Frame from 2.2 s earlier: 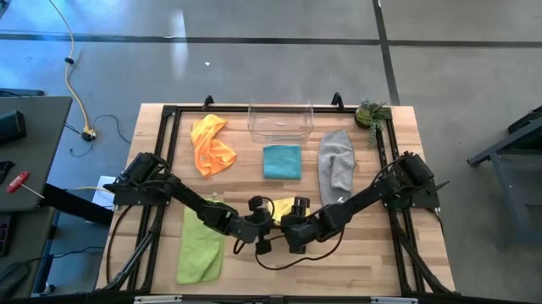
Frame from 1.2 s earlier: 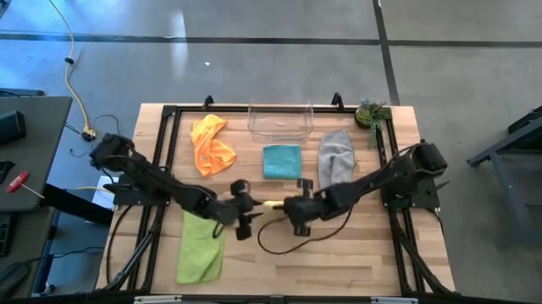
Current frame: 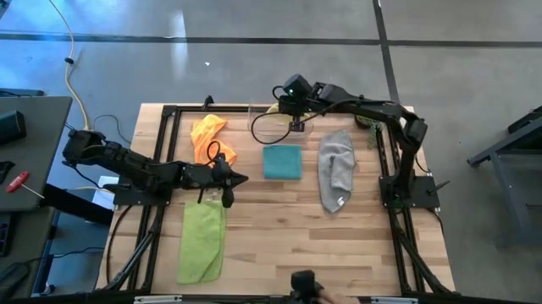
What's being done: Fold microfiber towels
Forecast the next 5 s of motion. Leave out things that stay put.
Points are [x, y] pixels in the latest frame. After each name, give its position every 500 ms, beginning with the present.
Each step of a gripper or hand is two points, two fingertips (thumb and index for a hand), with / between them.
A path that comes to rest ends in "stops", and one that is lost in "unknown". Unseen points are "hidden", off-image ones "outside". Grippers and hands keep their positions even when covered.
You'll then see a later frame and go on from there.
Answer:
yellow towel: [283, 112] [283, 113] [284, 115] [284, 120] [285, 125] stops
hand on the right: [317, 301]/[319, 291] [314, 296]/[317, 286] [312, 291]/[315, 282] [307, 296]/[310, 287] [303, 294]/[308, 285] [308, 292]/[314, 283] [319, 293]/[323, 282] [318, 295]/[323, 285] [312, 301]/[317, 296] outside outside
robot's right gripper: [287, 109]/[287, 109] [285, 102]/[285, 102] [286, 107]/[286, 107] [284, 122]/[284, 122] [282, 130]/[282, 120] [282, 119]/[282, 117] [283, 126]/[283, 125] [279, 117]/[279, 117] [264, 111]/[264, 111] [278, 133]/[278, 133] [282, 152]/[282, 152]

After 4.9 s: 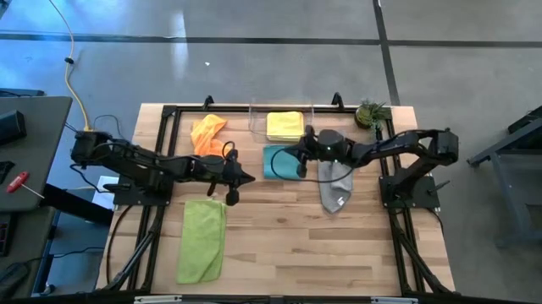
teal towel: [282, 162] [282, 162] [282, 162] [282, 162] [282, 162] [282, 161] [283, 163] [283, 164] [282, 167] [281, 161] [282, 140]
robot's left gripper: [255, 180]/[255, 180] [266, 185]/[266, 188] [271, 177]/[272, 186] [269, 171]/[269, 180] [269, 173]/[269, 174] [272, 173]/[272, 173] [273, 174]/[273, 174] [272, 174]/[273, 176] [258, 162]/[259, 168] [249, 166]/[249, 166] [245, 169]/[245, 169]
robot's right gripper: [283, 150]/[283, 150] [285, 164]/[285, 164] [287, 169]/[287, 169] [287, 171]/[287, 171] [288, 177]/[289, 174] [289, 181]/[291, 168] [283, 179]/[284, 167] [284, 173]/[284, 173] [284, 173]/[284, 172] [286, 169]/[286, 169] [283, 155]/[283, 155]

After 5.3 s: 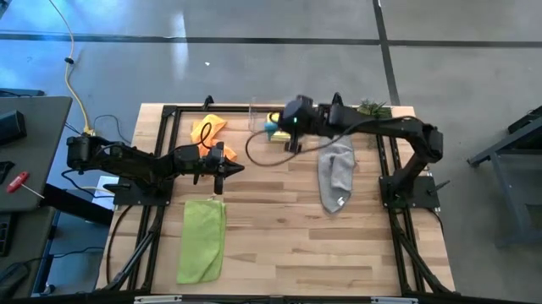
teal towel: [282, 127] [282, 119] [281, 112] [281, 105] [283, 112] [283, 109] [283, 121] [283, 123] [282, 119] [280, 111] [277, 109]
hand on the right: outside outside outside [313, 290]/[315, 279] [315, 293]/[318, 285] [313, 291]/[316, 282] [306, 300]/[309, 291] [307, 302]/[310, 295] [311, 302]/[314, 295] outside outside
robot's left gripper: [245, 168]/[245, 169] [244, 169]/[244, 169] [244, 170]/[244, 170] [244, 170]/[244, 170] [244, 166]/[244, 166] [243, 167]/[243, 167] [243, 167]/[243, 167] [243, 165]/[244, 165] [251, 129]/[254, 137] [262, 116]/[268, 128] [256, 99]/[265, 111]
robot's right gripper: [285, 124]/[285, 124] [285, 103]/[285, 103] [285, 110]/[285, 110] [285, 96]/[285, 96] [287, 106]/[287, 106] [288, 102]/[288, 102] [284, 116]/[284, 116] [282, 124]/[282, 124] [283, 116]/[283, 116] [281, 110]/[281, 110] [275, 104]/[275, 104]

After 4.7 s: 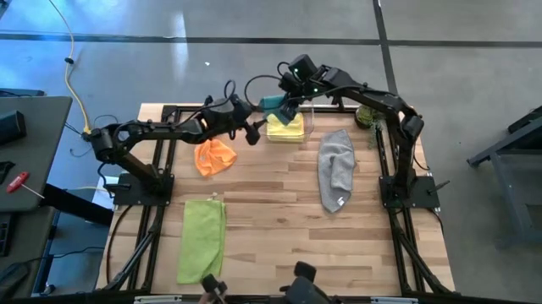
hand on the left: [213, 301]/[210, 294] [203, 301]/[201, 293] [205, 299]/[202, 291] [207, 298]/[204, 289] [212, 299]/[209, 291] [213, 302]/[211, 295] [208, 302]/[204, 296] [207, 301]/[207, 294] [214, 292]/[219, 283] [217, 278]/[225, 269] [218, 275]/[227, 266]
hand on the right: outside outside outside outside outside outside outside outside [316, 297]/[318, 289] [320, 286]/[321, 276] [320, 281]/[322, 272]
robot's left gripper: [260, 109]/[267, 121] [253, 95]/[262, 106] [256, 96]/[263, 109] [260, 106]/[263, 120] [262, 109]/[264, 122] [266, 105]/[269, 118] [265, 107]/[266, 108] [262, 107]/[262, 107] [271, 105]/[271, 105] stops
robot's right gripper: [279, 105]/[279, 105] [275, 106]/[275, 106] [272, 114]/[272, 114] [274, 112]/[274, 112] [273, 109]/[273, 109] [271, 107]/[271, 107] [273, 108]/[273, 108] [273, 110]/[273, 110] [282, 106]/[282, 106] [287, 103]/[287, 103] [288, 98]/[288, 98]

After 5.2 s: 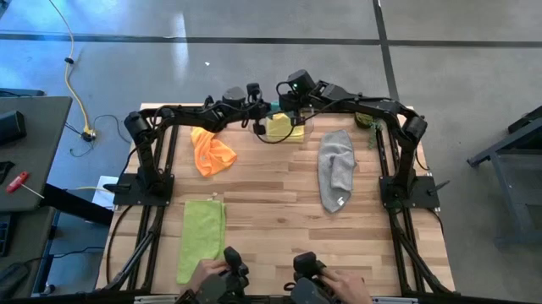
yellow towel: [285, 127] [283, 129] [283, 130] [283, 130] [283, 130] [282, 132] [281, 134] stops
teal towel: [279, 111] [280, 115] [281, 116] [282, 116] [282, 114] [280, 115] [279, 122] [282, 124] [285, 121] [284, 115] [279, 119]
clear plastic bin: [281, 122] [280, 124] [279, 124] [279, 125] [279, 125] [279, 127] [277, 129] stops
hand on the left: [218, 274]/[228, 264] [219, 275]/[228, 266] [220, 276]/[230, 267] [219, 277]/[229, 268] [218, 277]/[227, 269] [222, 285]/[232, 273] [219, 289]/[229, 275] [209, 288]/[217, 275] [199, 287]/[208, 277] [208, 296]/[215, 287] [202, 301]/[209, 292]
hand on the right: [320, 279]/[323, 270] [318, 283]/[322, 273] [320, 286]/[326, 276] [325, 287]/[329, 278] [331, 288]/[333, 279] [326, 292]/[328, 283] [326, 296]/[328, 287] [326, 297]/[329, 289] [324, 297]/[327, 288] [322, 297]/[325, 289] [316, 300]/[319, 292]
robot's left gripper: [274, 106]/[274, 106] [274, 111]/[274, 111] [273, 111]/[273, 111] [275, 112]/[275, 112] [274, 107]/[274, 107] [275, 115]/[275, 115] [271, 119]/[270, 122] [266, 106]/[267, 114] [259, 111]/[259, 114] [266, 122]/[266, 127] [259, 121]/[260, 131]
robot's right gripper: [289, 99]/[289, 99] [290, 109]/[290, 108] [292, 116]/[294, 105] [294, 119]/[295, 110] [295, 106]/[295, 106] [293, 106]/[293, 106] [295, 115]/[295, 115] [295, 112]/[295, 112] [293, 106]/[293, 106] [288, 102]/[288, 102] [285, 106]/[285, 106]

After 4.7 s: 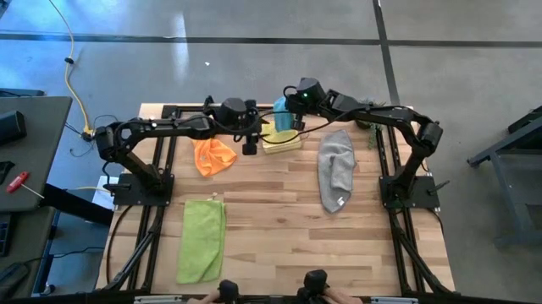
teal towel: [284, 113] [277, 123] [272, 131] [276, 132] [279, 133] [279, 131] [281, 132] stops
hand on the left: [212, 301]/[219, 292] [196, 301]/[202, 292] [183, 300]/[189, 291] [183, 300]/[189, 291] [183, 300]/[189, 291] [183, 300]/[189, 291] outside outside outside outside outside
hand on the right: [323, 298]/[326, 290] [312, 300]/[315, 294] [304, 301]/[306, 296] [310, 296]/[309, 288] [310, 293]/[313, 284] [312, 290]/[319, 280] outside outside outside outside outside
robot's left gripper: [268, 124]/[268, 134] [252, 114]/[254, 122] [244, 113]/[245, 119] [244, 112]/[245, 118] [243, 112]/[245, 118] [243, 112]/[245, 118] [243, 121]/[244, 123] [243, 128]/[243, 128] stops
robot's right gripper: [289, 103]/[289, 103] [277, 110]/[277, 110] [274, 120]/[274, 120] [282, 118]/[282, 118] [284, 124]/[284, 121] [288, 116]/[287, 106] [292, 128]/[294, 120] [269, 146]/[271, 138] [266, 142]/[272, 136] [268, 145]/[273, 140] [268, 148]/[271, 145]

